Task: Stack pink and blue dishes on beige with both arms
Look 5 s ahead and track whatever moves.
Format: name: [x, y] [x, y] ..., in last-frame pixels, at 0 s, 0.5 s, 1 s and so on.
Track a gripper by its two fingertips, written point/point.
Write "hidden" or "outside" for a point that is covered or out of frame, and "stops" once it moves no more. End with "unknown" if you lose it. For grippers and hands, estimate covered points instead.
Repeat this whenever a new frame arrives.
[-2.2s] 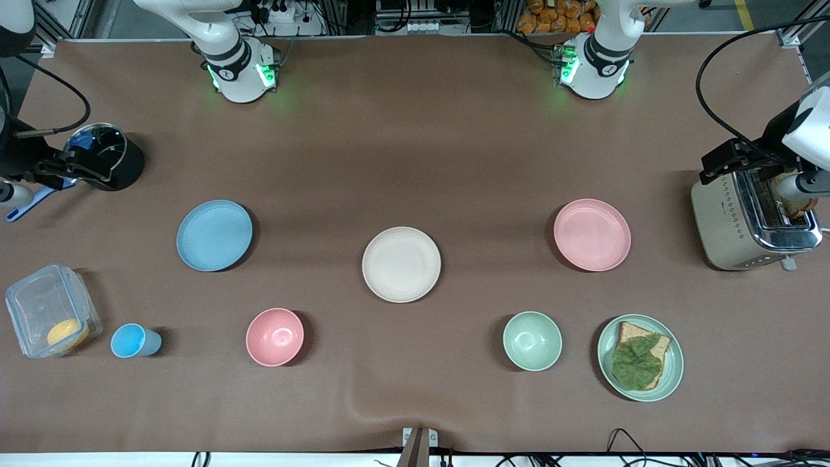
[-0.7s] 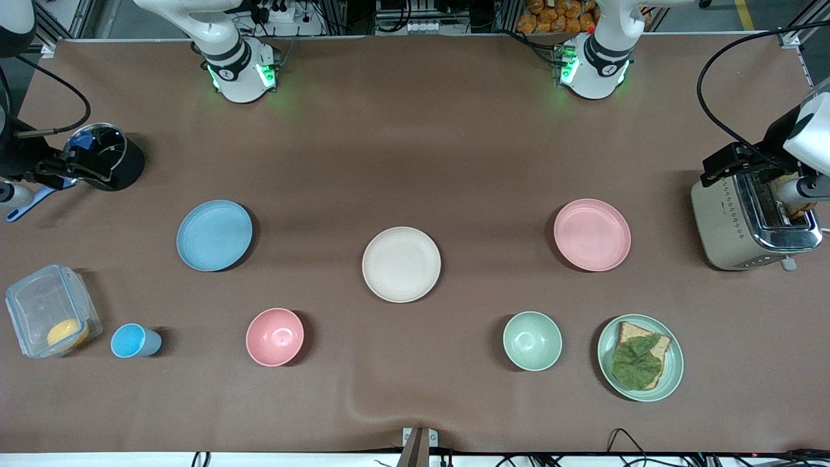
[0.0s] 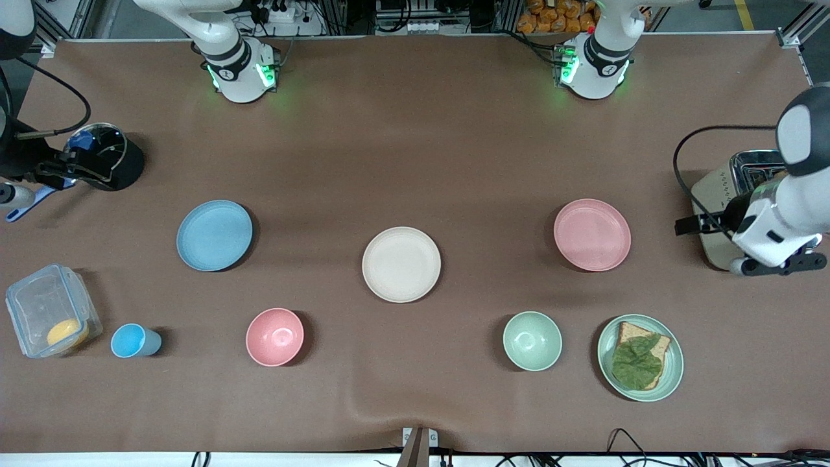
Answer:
pink plate: [593, 235] [593, 235] [593, 235] [593, 237] [593, 238] [595, 246] [589, 255] [542, 260] [480, 273] [424, 279] [406, 277]
robot's left gripper: [679, 232]/[723, 228] [655, 249]/[688, 243] [622, 249]/[650, 243] [617, 243]/[642, 240] [622, 239]/[626, 239] [629, 245]/[630, 245] [630, 257]/[632, 257] [575, 258]/[576, 258] [517, 278]/[519, 279] [454, 276]/[456, 276] [440, 275]/[442, 275]

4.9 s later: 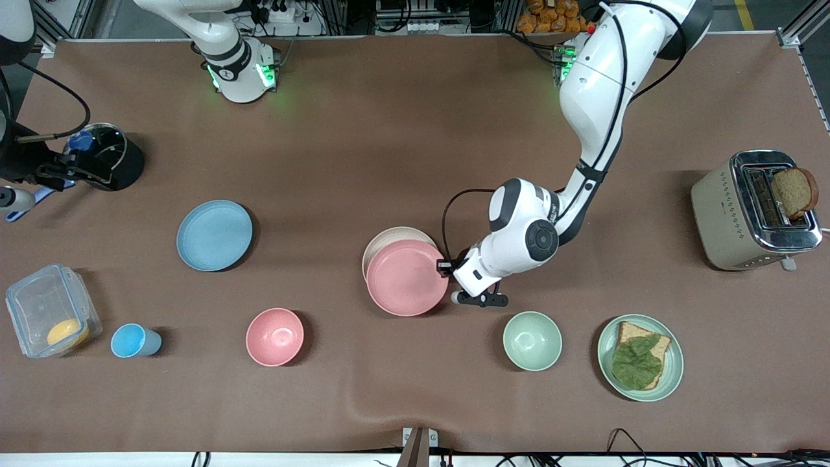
blue plate: [214, 235] [214, 235] [214, 235] [214, 235] [214, 235] [214, 235] [214, 235] [214, 235] [210, 252] [206, 252] [228, 255]
robot's left gripper: [442, 275]/[443, 275] [431, 274]/[443, 276] [438, 284]/[471, 289] [508, 300]/[547, 307] [615, 313]/[659, 313] [705, 297]/[755, 290] [728, 247]/[781, 240] [732, 216]/[782, 217] [716, 194]/[768, 196] stops
robot's right gripper: [66, 187]/[115, 186] [65, 187]/[115, 186] [73, 197]/[120, 198] [78, 218]/[118, 224] [104, 230]/[139, 236] [133, 239]/[162, 243] [158, 241]/[183, 245] [172, 244]/[183, 245] [175, 247]/[176, 247] [169, 248]/[170, 248] [180, 253]/[181, 253]

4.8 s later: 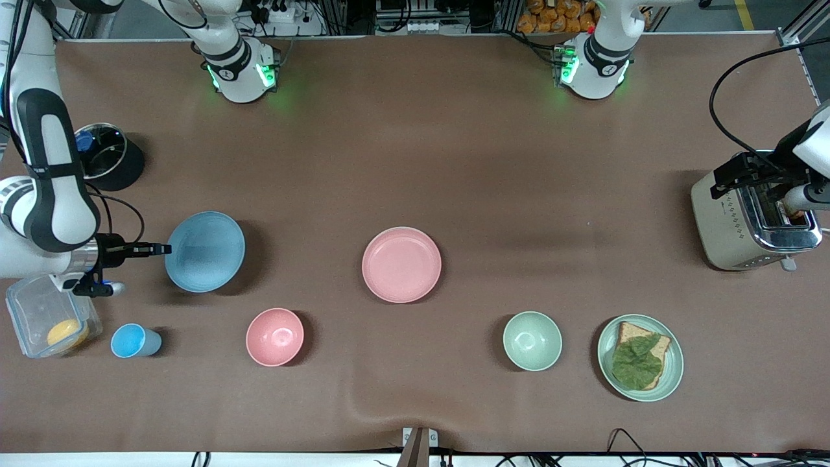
blue plate: [205, 252] [255, 258] [318, 253] [380, 248] [387, 252] [393, 257] [399, 261] stops
robot's right gripper: [169, 249]/[170, 249] [211, 257]/[212, 257] [283, 255]/[284, 255] [339, 244]/[340, 244] [358, 247]/[359, 247] [352, 252]/[366, 252] [331, 257]/[366, 257] [259, 269]/[294, 269] [158, 269]/[194, 273] [106, 253]/[146, 257] [77, 182]/[120, 185]

